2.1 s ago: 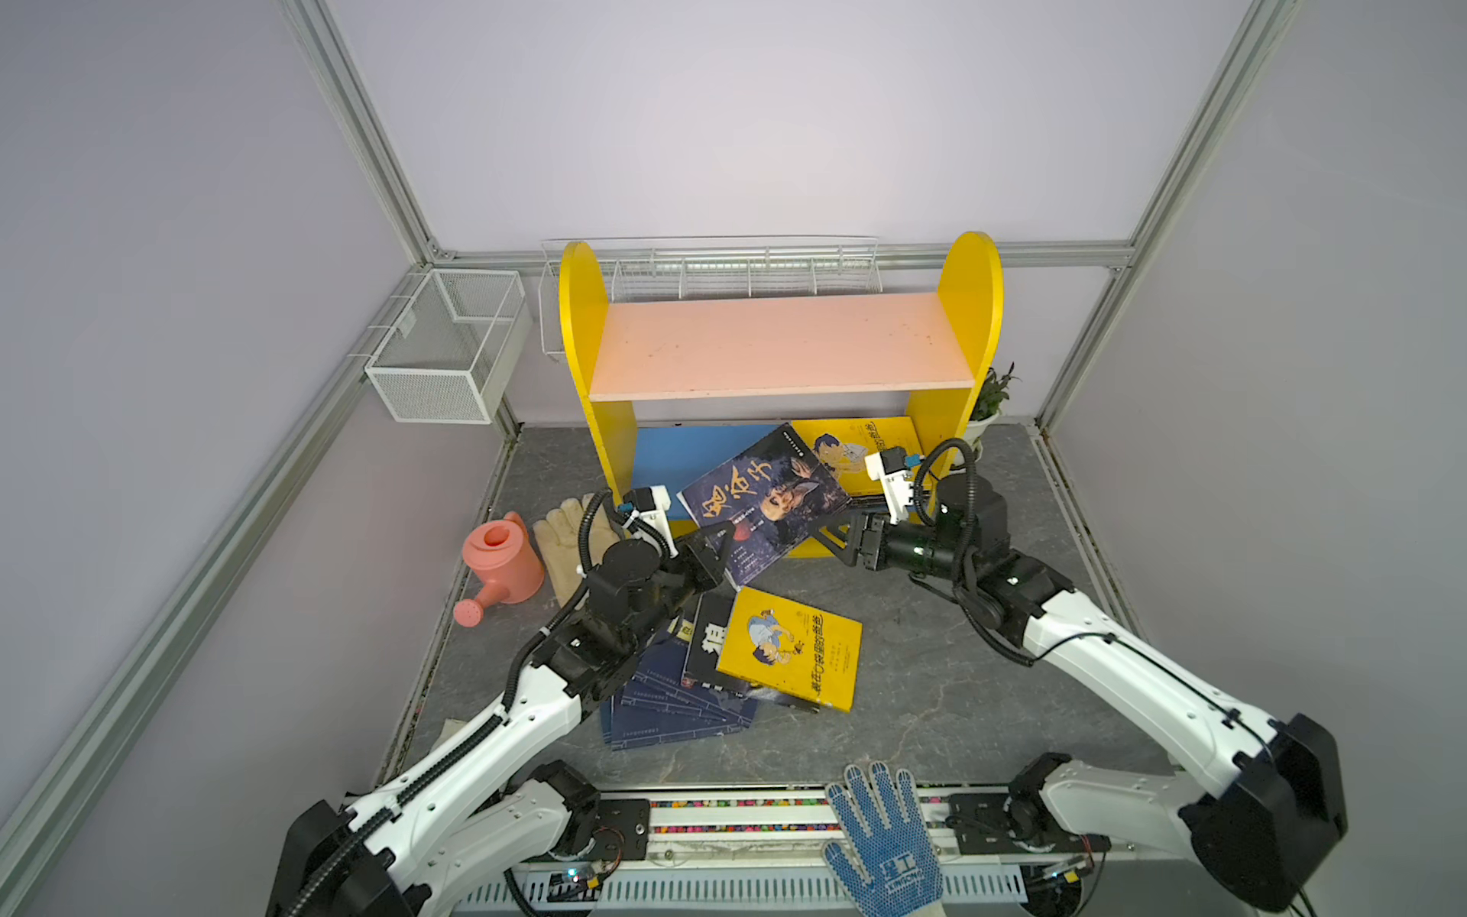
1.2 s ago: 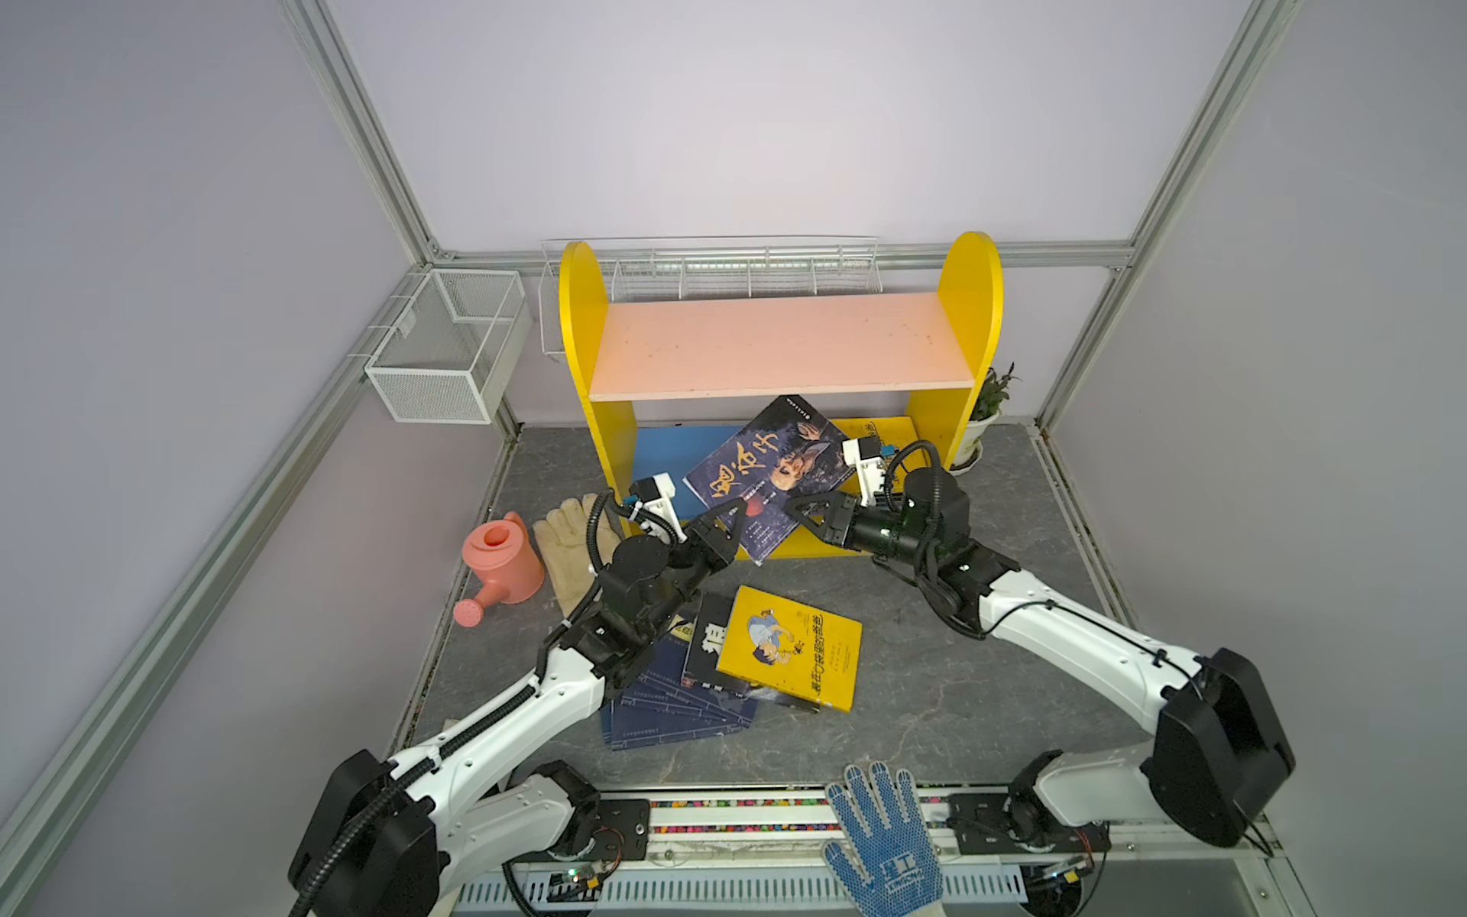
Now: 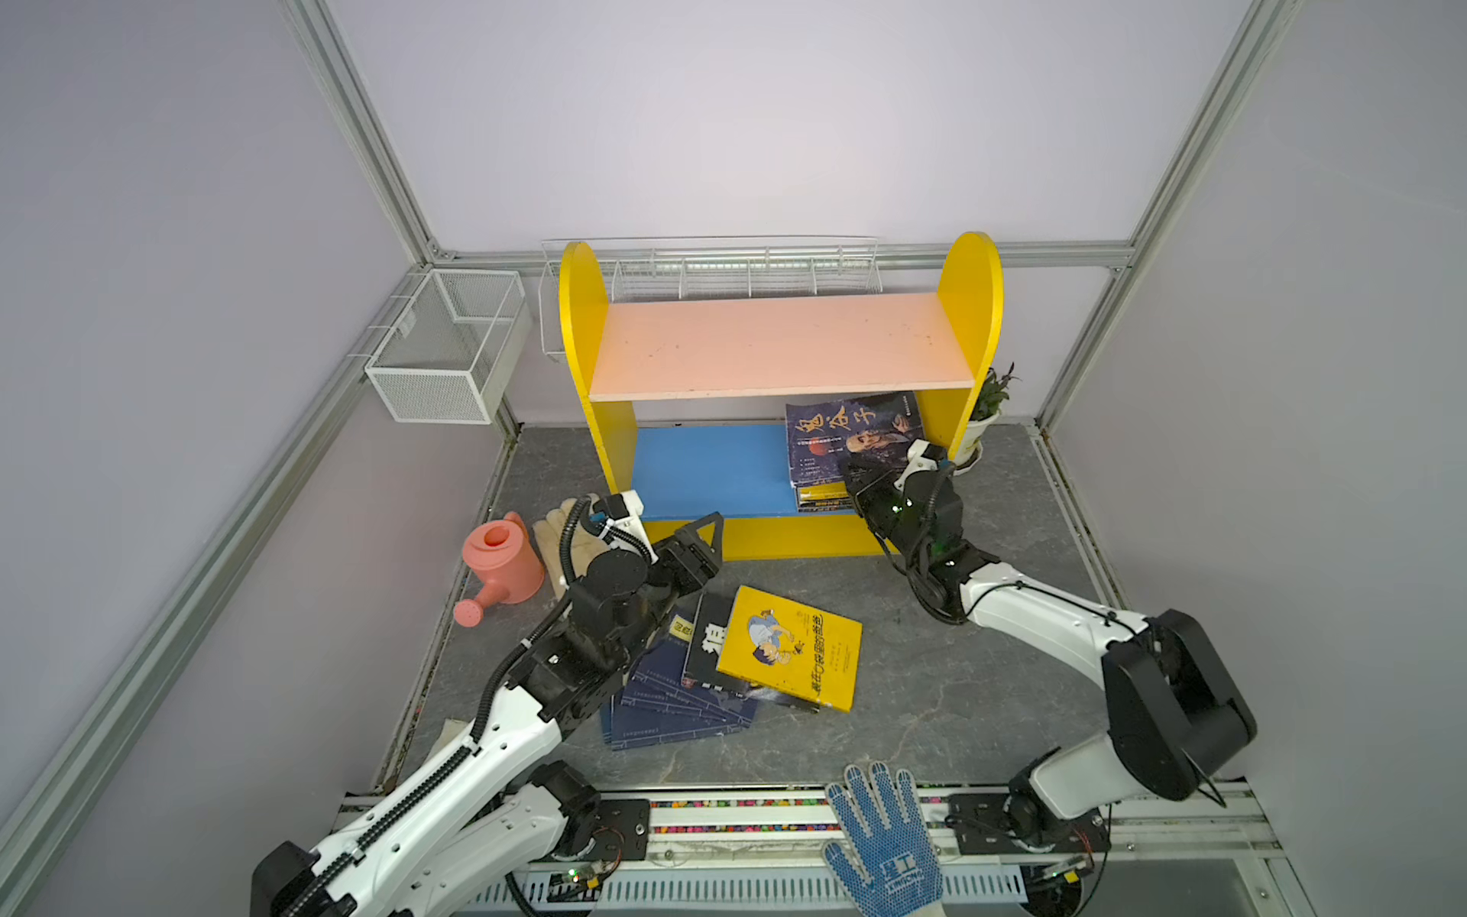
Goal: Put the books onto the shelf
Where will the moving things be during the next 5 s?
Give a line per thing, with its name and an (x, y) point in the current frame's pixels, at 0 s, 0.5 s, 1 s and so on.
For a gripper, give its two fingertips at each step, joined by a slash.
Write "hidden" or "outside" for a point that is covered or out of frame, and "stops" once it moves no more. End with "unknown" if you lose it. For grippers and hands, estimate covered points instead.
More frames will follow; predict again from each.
yellow cartoon book: (791, 646) (791, 646) (791, 646) (791, 646) (791, 646) (791, 646) (791, 646) (791, 646) (782, 644) (780, 617) (754, 564)
robot's left gripper: (685, 534)/(718, 518) (685, 537)/(720, 521) (687, 541)/(722, 525) (682, 560)/(722, 544) (676, 566)/(717, 549) (675, 567)/(716, 550) (688, 582)/(732, 576) (711, 625)/(755, 630) (719, 637)/(757, 642) (723, 633)/(726, 633) (677, 573)/(713, 559)
robot's right gripper: (844, 460)/(846, 465) (859, 460)/(870, 489) (866, 488)/(884, 515) (877, 519)/(881, 523) (863, 505)/(867, 507) (863, 489)/(867, 492) (853, 538)/(874, 545) (838, 669)/(866, 674) (820, 667)/(842, 673) (833, 632)/(839, 633) (808, 574)/(811, 574)

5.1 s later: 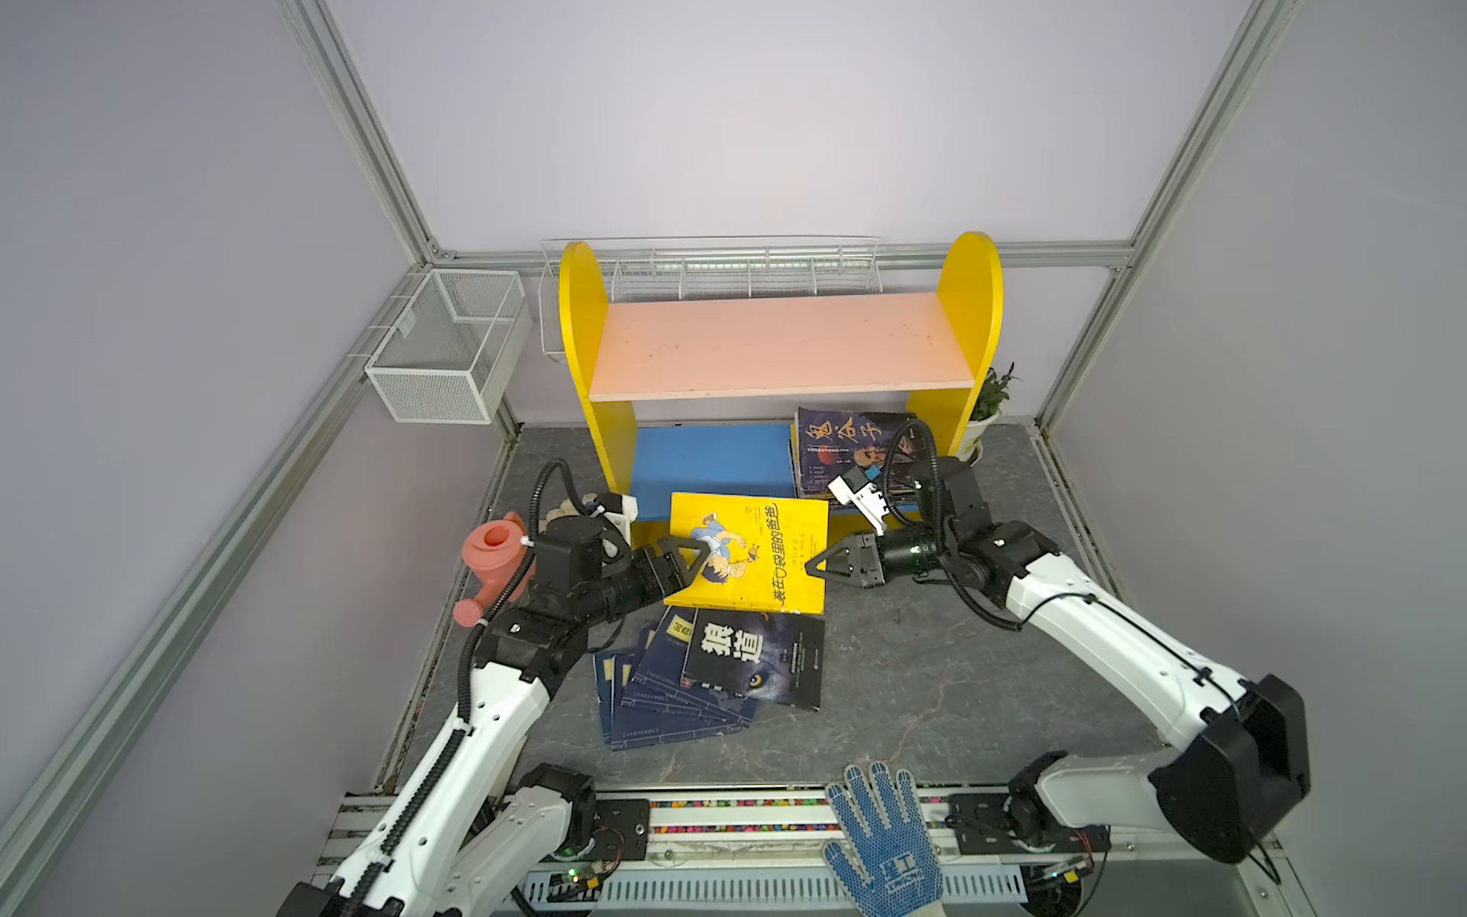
yellow cartoon book: (747, 552) (755, 539) (760, 519) (769, 499) (783, 481) (792, 469) (791, 468) (789, 466) (798, 468) (803, 463) (798, 454)
robot's left gripper: (673, 567)/(707, 550) (691, 558)/(692, 556) (688, 535)/(690, 534) (701, 503)/(703, 502) (715, 489)/(717, 488) (725, 471)/(726, 470) (723, 472)/(724, 471) (719, 481)/(722, 478) (708, 508)/(729, 484) (720, 519)/(736, 497) (742, 515)/(750, 505)
robot's right gripper: (806, 570)/(808, 569) (808, 551)/(810, 551) (813, 534)/(815, 534) (823, 513)/(826, 513) (842, 501)/(847, 502) (848, 500)/(862, 507) (847, 495)/(856, 504) (842, 483)/(844, 486) (853, 485)/(855, 487) stops

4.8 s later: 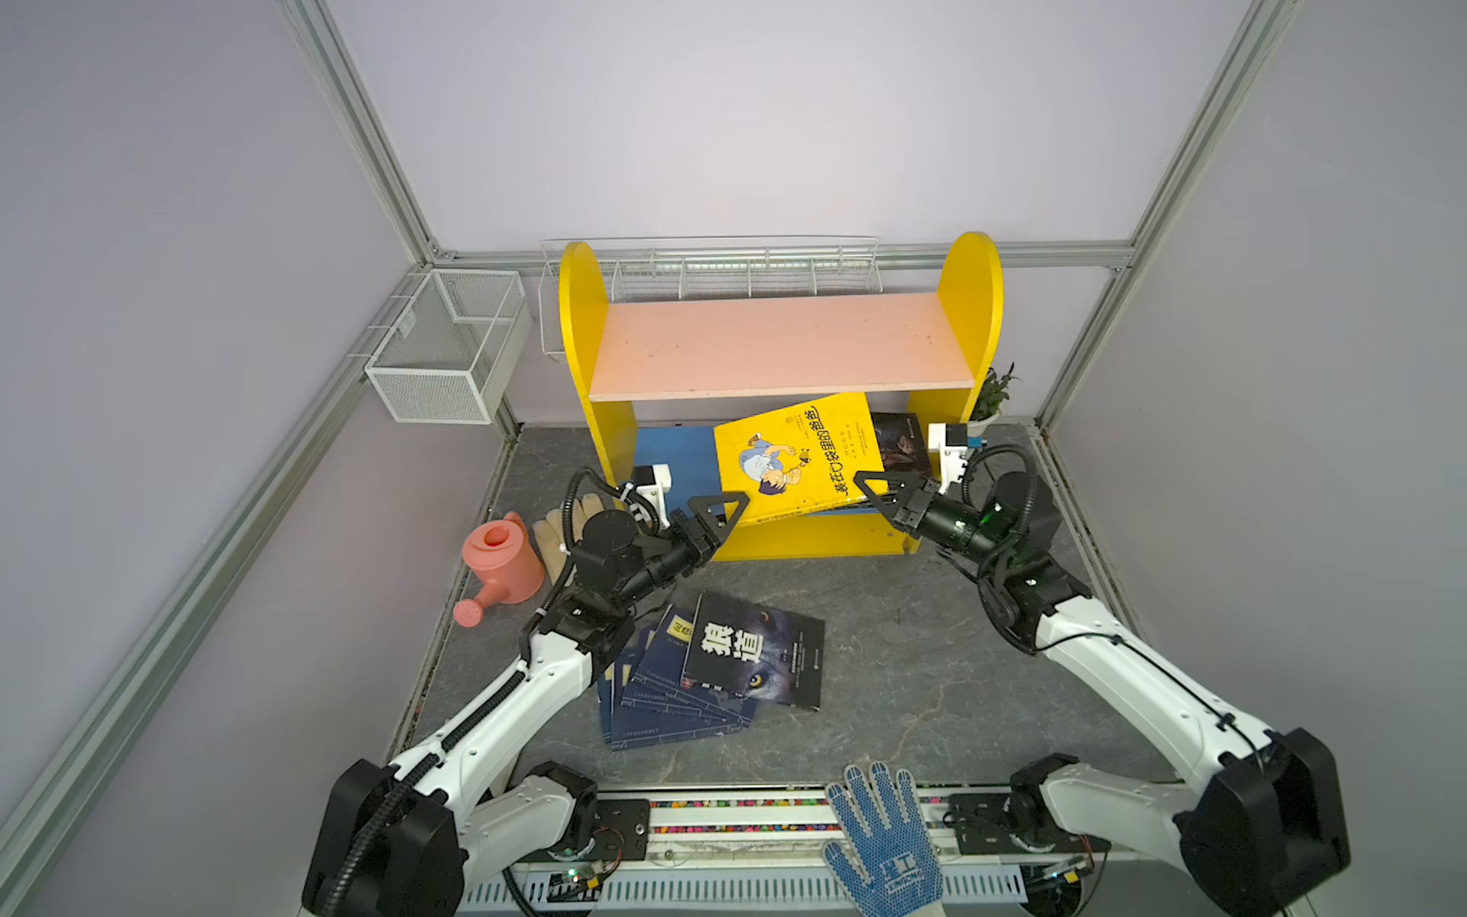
yellow cartoon book: (800, 458) (796, 446) (800, 429) (841, 433) (869, 433) (862, 445) stops
robot's left gripper: (733, 517)/(746, 500) (746, 504)/(747, 502) (756, 464)/(759, 462) (798, 463)/(801, 461) (825, 459)/(828, 457) (823, 476)/(845, 462) (802, 474)/(843, 454) (770, 481)/(818, 466) (719, 532)/(770, 515) (650, 592)/(700, 559) (645, 590)/(697, 562)
robot's right gripper: (855, 475)/(856, 477) (854, 477)/(855, 479) (950, 476)/(966, 491) (989, 508)/(1009, 526) (996, 510)/(1016, 529) (994, 511)/(1012, 530) (991, 511)/(1010, 530) (941, 523)/(960, 536) (871, 522)/(879, 524) (845, 505)/(849, 507) (847, 493)/(852, 496)

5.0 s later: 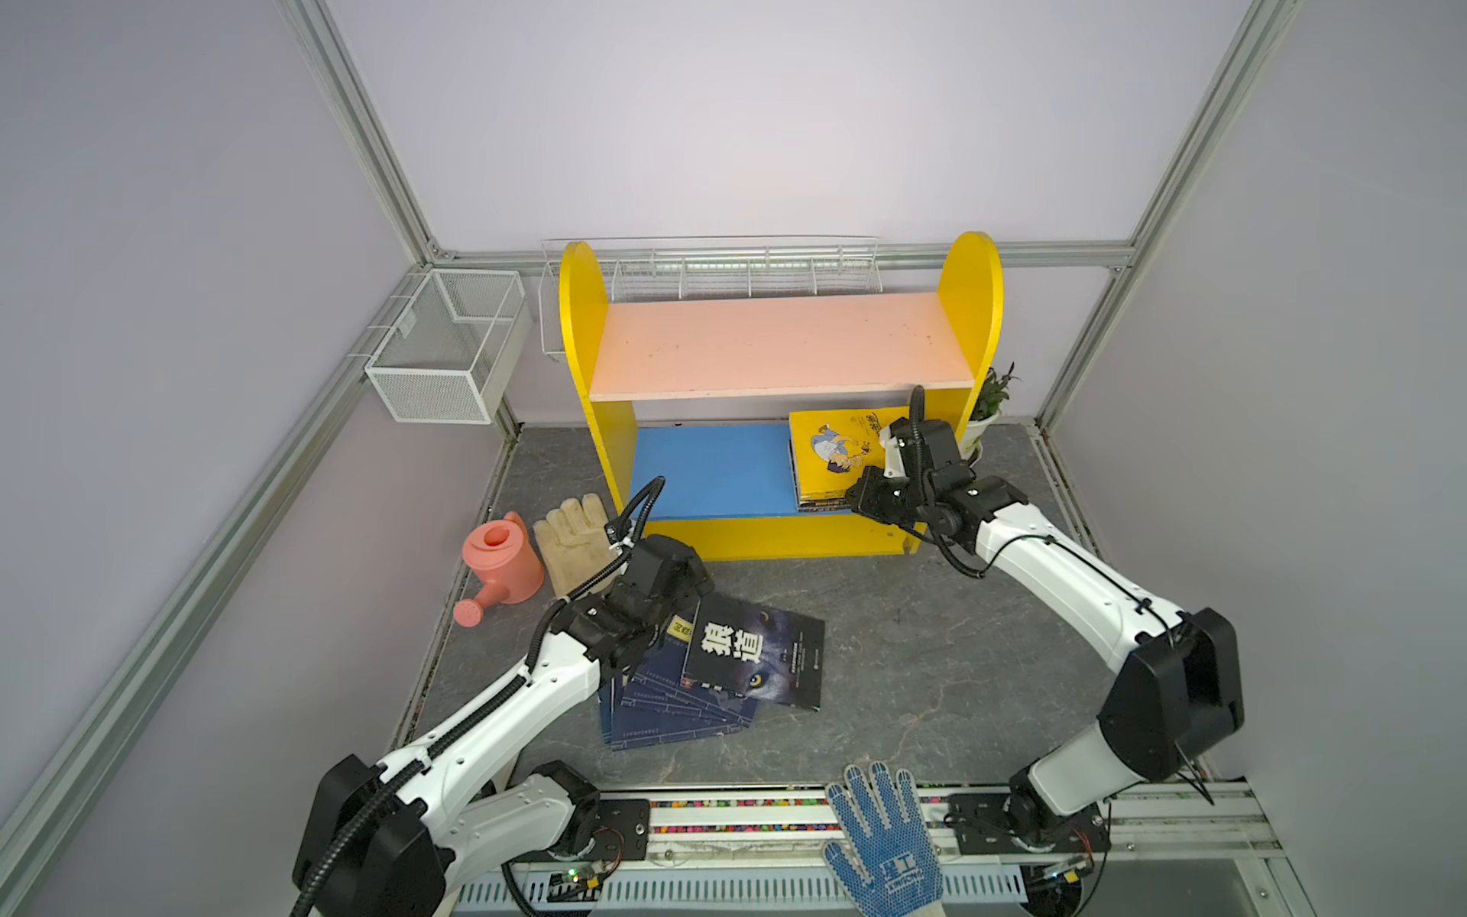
black book with white characters: (754, 651) (754, 651) (754, 651) (757, 646) (765, 635) (768, 570) (765, 500) (760, 478) (757, 478) (755, 479) (769, 469)
robot's left gripper: (645, 590)/(697, 562) (659, 595)/(714, 577) (673, 626)/(728, 614) (686, 660)/(738, 648) (723, 656)/(728, 655) (718, 589)/(722, 589) (716, 522)/(720, 521) (717, 510)/(720, 508) (715, 513)/(719, 511) (716, 519)/(719, 517) (696, 527)/(720, 510)
robot's right gripper: (847, 493)/(852, 496) (847, 494)/(853, 497) (827, 611)/(852, 605) (825, 681)/(845, 670) (813, 669)/(832, 656) (842, 554)/(871, 546) (857, 509)/(881, 514) (861, 485)/(880, 495) (854, 488)/(872, 496) (819, 487)/(829, 492) (833, 472)/(835, 474)

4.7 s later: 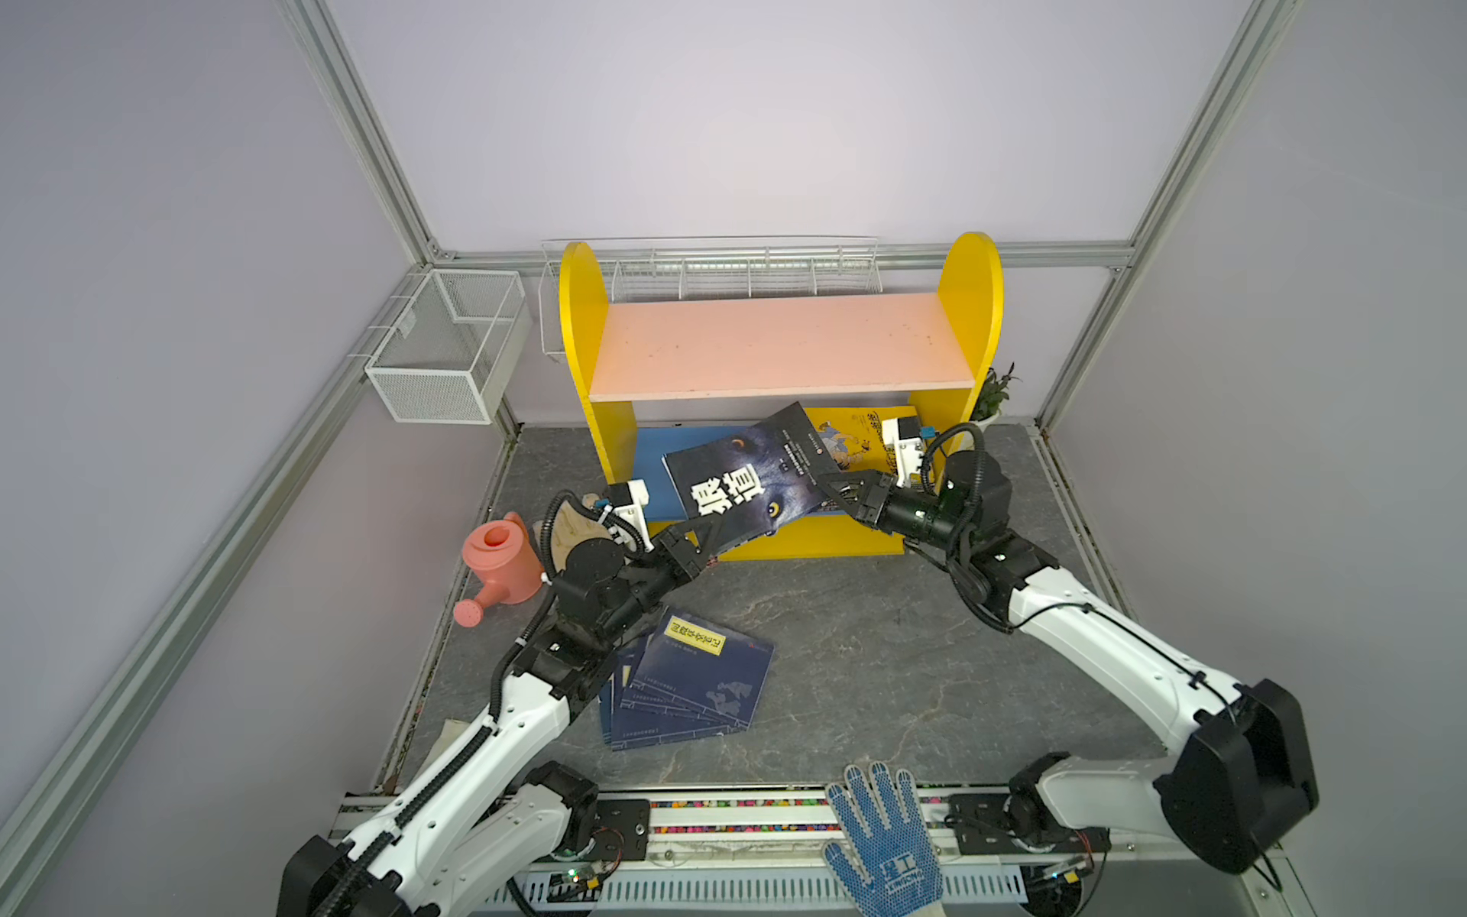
black book with white characters: (754, 479) (778, 463) (790, 451) (787, 447) (789, 446) (807, 439) (840, 435) (869, 434) stops
robot's left gripper: (714, 521)/(717, 519) (691, 526)/(716, 506) (721, 518)/(737, 503) (739, 505)/(745, 499) (742, 501)/(744, 500) (761, 479)/(764, 477) (811, 466)/(814, 465) (824, 465)/(827, 463) (824, 476)/(847, 465) (812, 474)/(857, 457) (784, 472)/(835, 458)
robot's right gripper: (819, 481)/(822, 483) (851, 465)/(853, 467) (853, 451)/(854, 454) (853, 449)/(853, 452) (857, 466)/(862, 473) (941, 487)/(964, 503) (953, 501)/(979, 518) (953, 502)/(979, 519) (952, 502)/(977, 520) (947, 505)/(972, 522) (937, 509)/(961, 525)

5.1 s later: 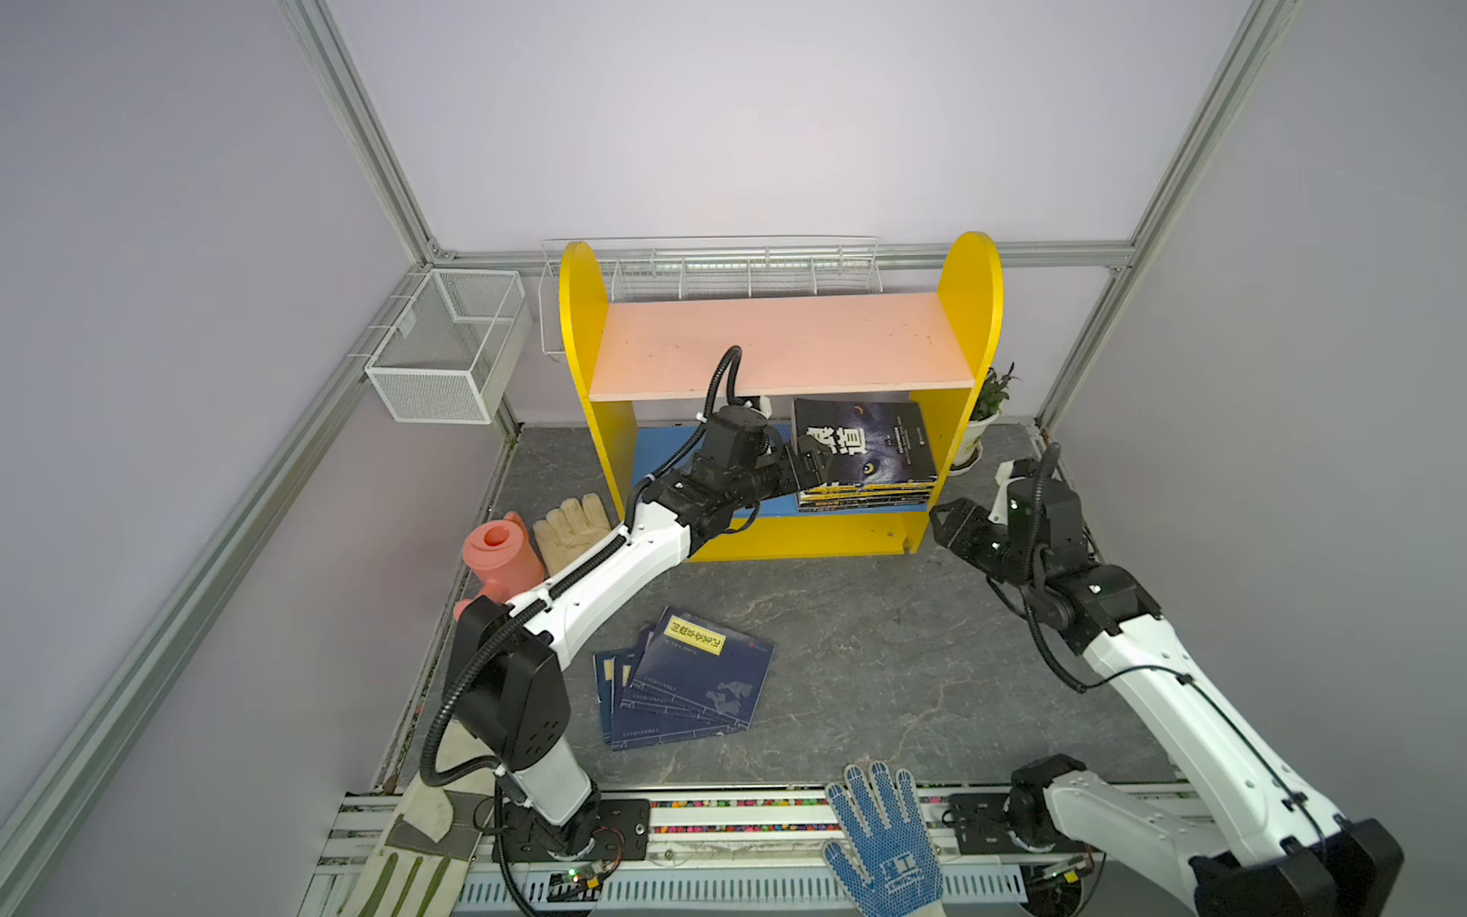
navy book with yellow label: (701, 665) (701, 665) (701, 665) (700, 661) (693, 641) (696, 629) (697, 628) (697, 628) (694, 628) (692, 621) (695, 605)
robot's left gripper: (780, 468)/(831, 455) (701, 544)/(758, 531) (630, 647)/(689, 624) (620, 681)/(679, 657) (626, 691)/(684, 669) (641, 689)/(696, 669) (639, 687)/(694, 668) (631, 678)/(682, 658) (628, 678)/(677, 658) (644, 663)/(649, 661) (642, 643)/(644, 642)
robot's right gripper: (932, 510)/(957, 526) (809, 589)/(835, 578) (791, 677)/(808, 651) (771, 673)/(787, 647) (744, 633)/(764, 611) (764, 612)/(786, 597) (743, 631)/(762, 617) (731, 634)/(747, 622) (718, 630)/(733, 617) stops

